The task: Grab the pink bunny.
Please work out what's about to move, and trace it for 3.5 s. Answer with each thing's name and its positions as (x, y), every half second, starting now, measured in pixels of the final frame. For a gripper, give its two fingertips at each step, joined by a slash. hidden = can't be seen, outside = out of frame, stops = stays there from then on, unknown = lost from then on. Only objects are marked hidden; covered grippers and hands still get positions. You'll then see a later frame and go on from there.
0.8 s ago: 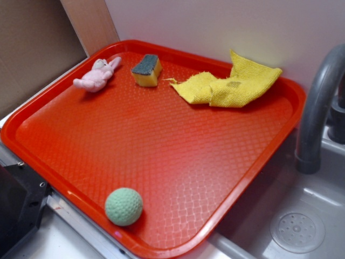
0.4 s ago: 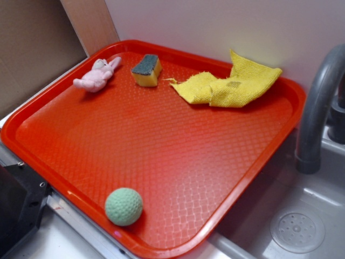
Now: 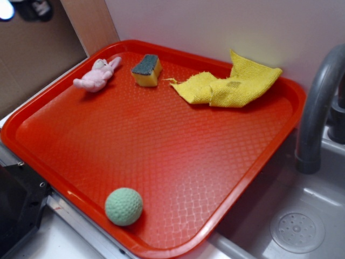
pink plush bunny: (98, 76) (98, 76) (98, 76) (99, 74) (100, 69) (94, 60) (58, 33) (22, 6)
black robot gripper: (5, 17)/(33, 19) (38, 29)/(67, 25) (41, 33)/(70, 28) (54, 46)/(80, 43) (73, 64)/(94, 64) (81, 73)/(99, 76) (46, 44)/(68, 48) (10, 15)/(38, 21)

